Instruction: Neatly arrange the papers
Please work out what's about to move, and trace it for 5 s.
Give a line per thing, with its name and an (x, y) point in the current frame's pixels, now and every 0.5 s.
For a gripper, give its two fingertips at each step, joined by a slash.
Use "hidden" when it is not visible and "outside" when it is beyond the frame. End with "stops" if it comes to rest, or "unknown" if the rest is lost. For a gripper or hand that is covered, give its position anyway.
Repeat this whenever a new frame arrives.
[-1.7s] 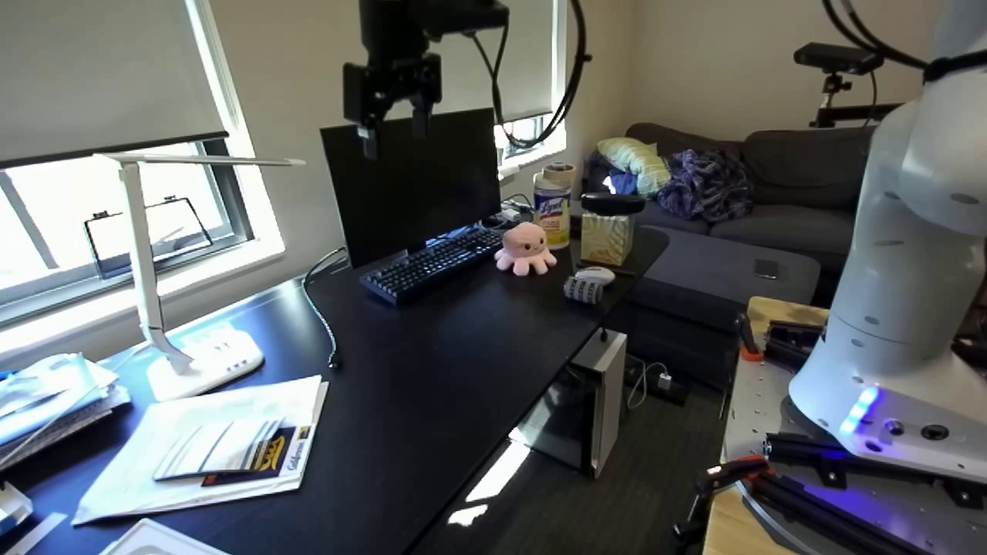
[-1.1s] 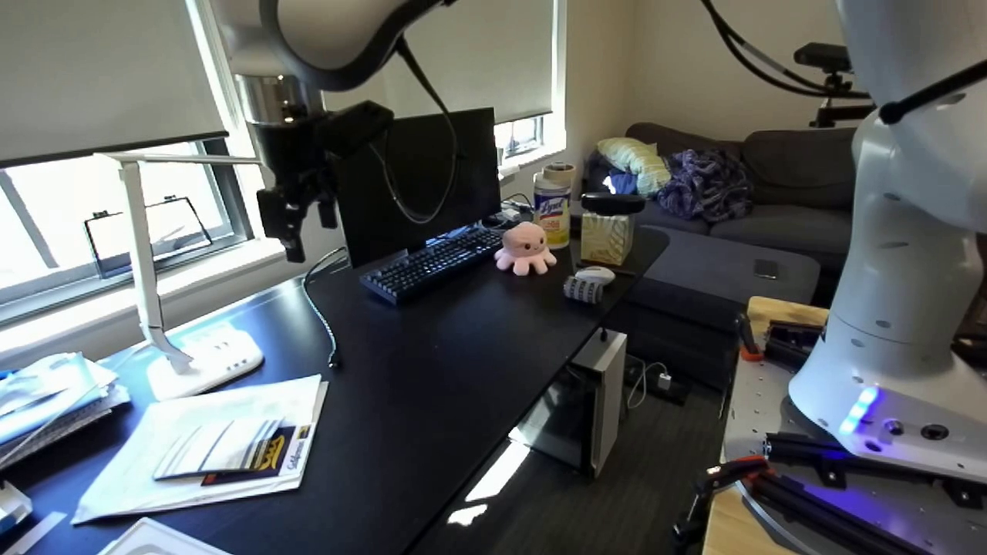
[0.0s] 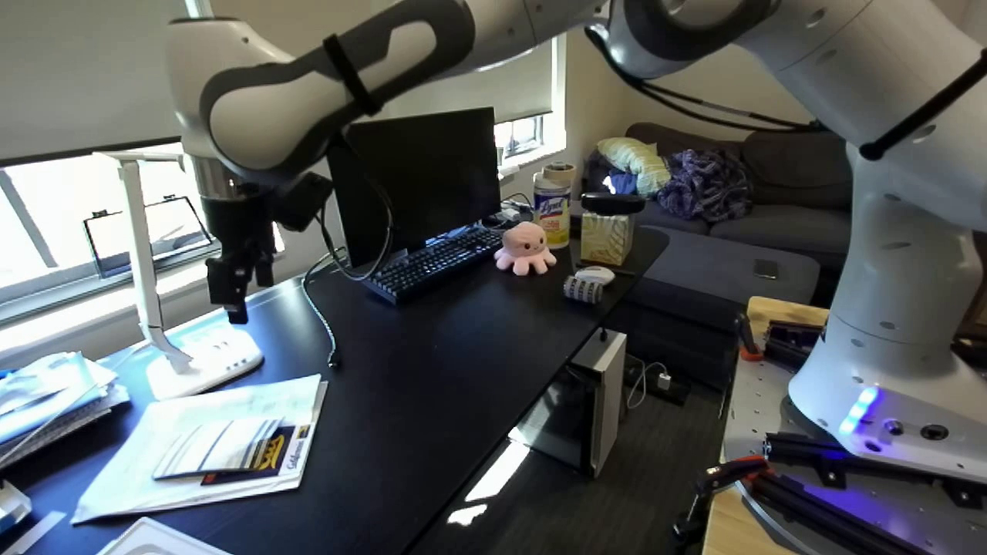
stack of white papers: (208, 447) (208, 447) (208, 447) (208, 447) (208, 447) (208, 447) (208, 447) (208, 447) (211, 446) (217, 445) (237, 442)
folded striped cloth: (217, 447) (217, 447) (217, 447) (217, 447) (217, 447) (217, 447) (217, 447) (218, 447) (221, 446) (228, 446) (250, 449)
California brochure: (259, 455) (259, 455) (259, 455) (259, 455) (259, 455) (259, 455) (259, 455) (259, 455) (262, 454) (267, 456) (281, 471)
gripper: (267, 285)/(242, 319) (245, 337)/(226, 374) (220, 368)/(203, 408) (230, 375)/(209, 416) (236, 373)/(210, 412) (279, 380)/(238, 416) (308, 384)/(258, 412) (312, 385)/(260, 409) (328, 381)/(278, 401) (333, 389)/(281, 404) (359, 418)/(307, 426)

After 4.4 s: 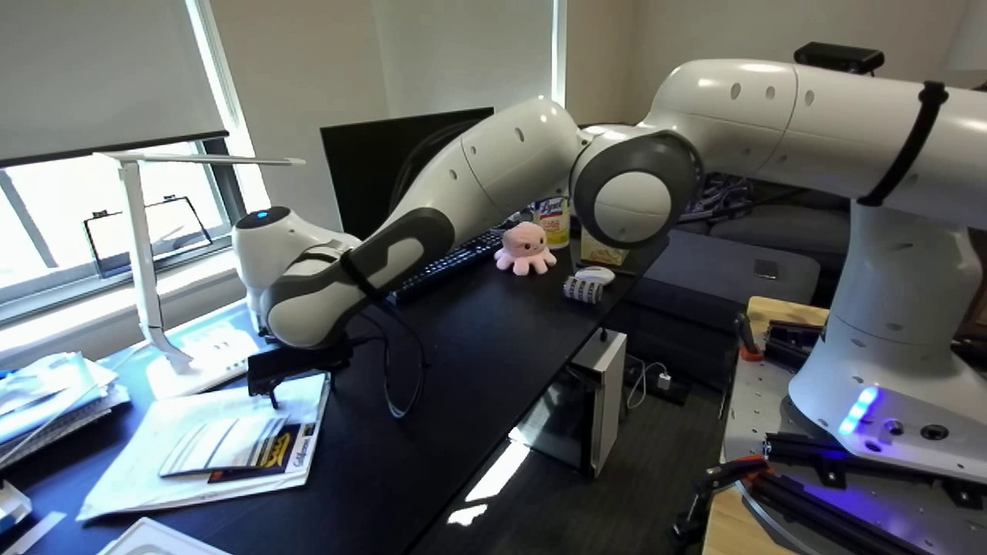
stack of white papers: (213, 446) (233, 443) (257, 441) (286, 444) (288, 448) (268, 446) stops
folded striped cloth: (224, 446) (246, 448) (272, 451) (299, 456) (312, 464) (312, 456) (310, 447) (310, 447) (310, 447) (310, 447) (307, 461)
California brochure: (264, 453) (278, 468) (298, 480) (322, 490) (330, 492) (330, 471) (330, 459) (330, 459) (330, 459) (330, 459) (318, 480)
gripper: (332, 386)/(280, 402) (354, 415)/(302, 425) (385, 422)/(334, 431) (414, 423)/(361, 432) (440, 434)/(383, 444) (462, 441)/(404, 453) (443, 406)/(386, 418) (393, 353)/(340, 365) (363, 358)/(313, 374) (354, 378)/(307, 397) (361, 385)/(313, 405)

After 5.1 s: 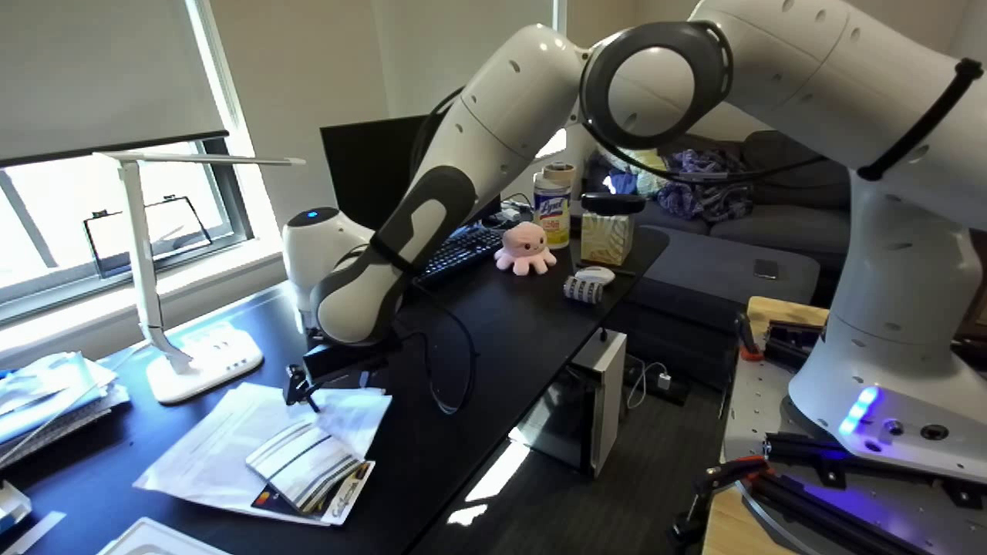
stack of white papers: (267, 453) (272, 469) (281, 467) stops
folded striped cloth: (305, 466) (287, 507) (291, 507) (297, 496) (298, 493) (298, 493) (298, 493) (299, 492) stops
California brochure: (315, 487) (279, 535) (282, 535) (287, 526) (288, 524) (288, 524) (288, 524) (290, 523) stops
shallow white box: (167, 553) (165, 553) (165, 553) (175, 553) (177, 553) (177, 553) (177, 553) (185, 553) stops
gripper: (366, 391)/(318, 411) (385, 432)/(331, 455) (395, 432)/(342, 455) (399, 380)/(351, 401) (382, 392)/(331, 416) (383, 418)/(329, 449) (400, 421)/(349, 455) (416, 410)/(368, 446) (418, 393)/(374, 429) (406, 403)/(359, 441) (411, 408)/(365, 446)

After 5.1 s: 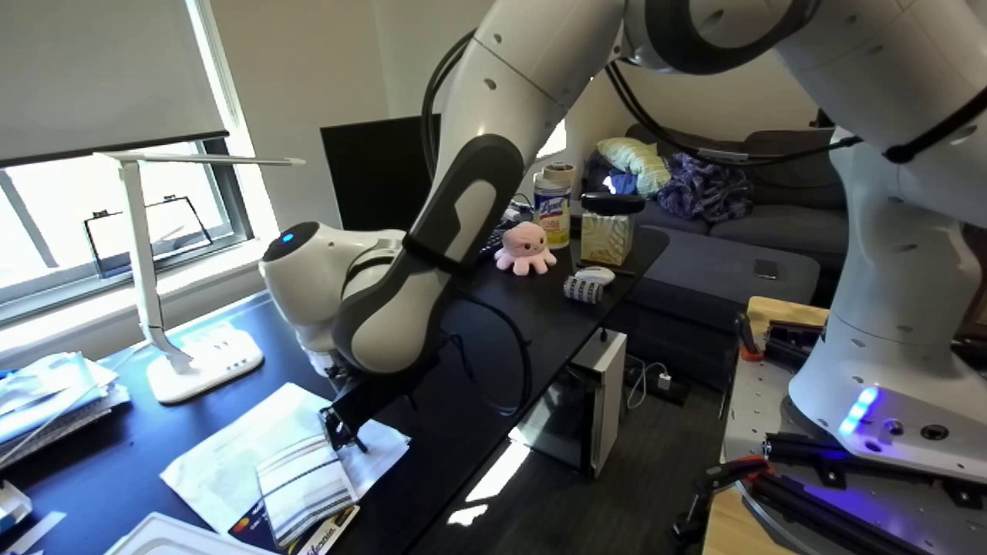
stack of white papers: (284, 466) (285, 464) (291, 460) (285, 465) (286, 470) (310, 467) (327, 464) (329, 462) (331, 460) (342, 455) (329, 459)
folded striped cloth: (305, 487) (308, 483) (317, 474) (304, 488) (297, 501) (313, 504) (331, 499) (342, 483) (353, 469) (363, 461) (342, 474)
California brochure: (298, 520) (302, 515) (312, 507) (295, 520) (283, 532) (300, 531) (318, 527) (330, 514) (343, 501) (357, 492) (332, 506)
shallow white box: (191, 553) (197, 553) (210, 553) (188, 553) (168, 553) stops
gripper: (411, 407)/(366, 445) (412, 403)/(367, 439) (415, 405)/(371, 440) (411, 411)/(366, 446) (410, 448)/(358, 483) (434, 458)/(381, 493) (450, 439)/(400, 475) (449, 406)/(404, 439) (451, 399)/(407, 432) (456, 401)/(414, 434) (438, 409)/(393, 441)

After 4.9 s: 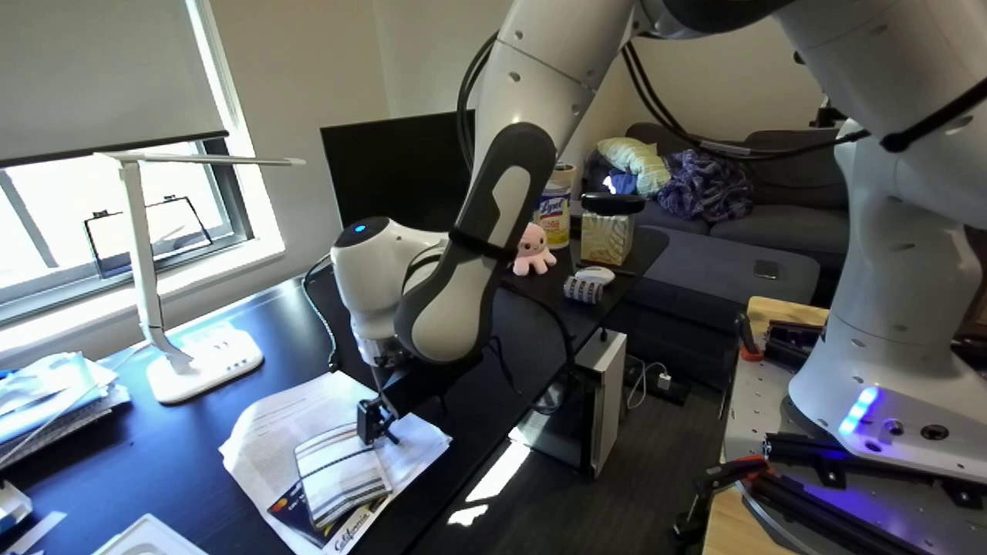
gripper: (441, 410)/(396, 443) (429, 395)/(383, 426) (394, 362)/(346, 396) (306, 295)/(257, 335) (230, 342)/(188, 387) (233, 406)/(206, 458) (234, 437)/(200, 495) (224, 497)/outside (231, 503)/outside (249, 511)/outside (255, 516)/outside

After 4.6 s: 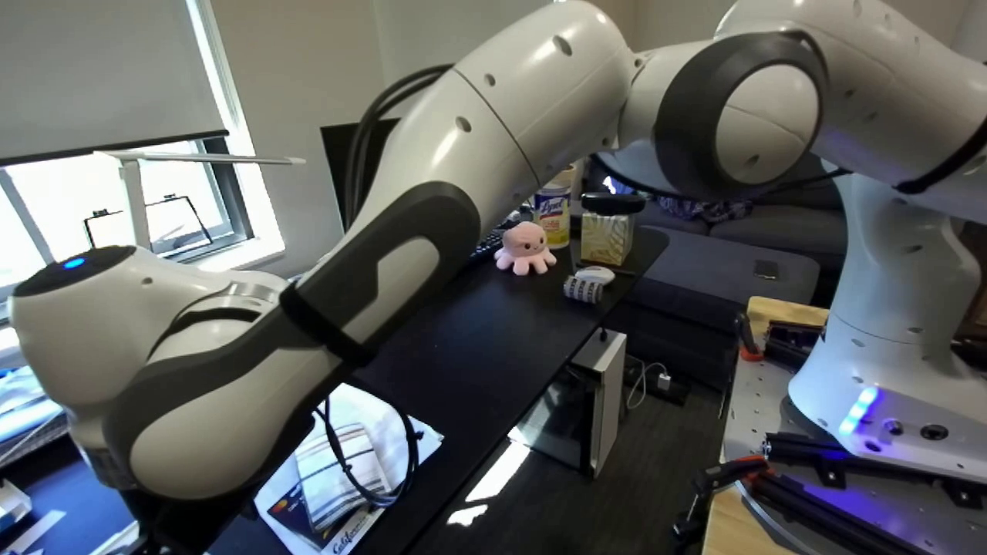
shallow white box: (167, 553) (167, 553) (167, 553) (167, 553) (167, 553) (165, 548) (163, 540) (211, 509) (263, 479) (339, 446) (377, 425)
gripper: (249, 516)/outside (254, 519)/outside (254, 535)/outside (254, 549)/outside outside outside (230, 524)/outside (272, 496)/(229, 533) (317, 467)/(281, 498) (393, 432)/(365, 459) (425, 408)/(401, 433)

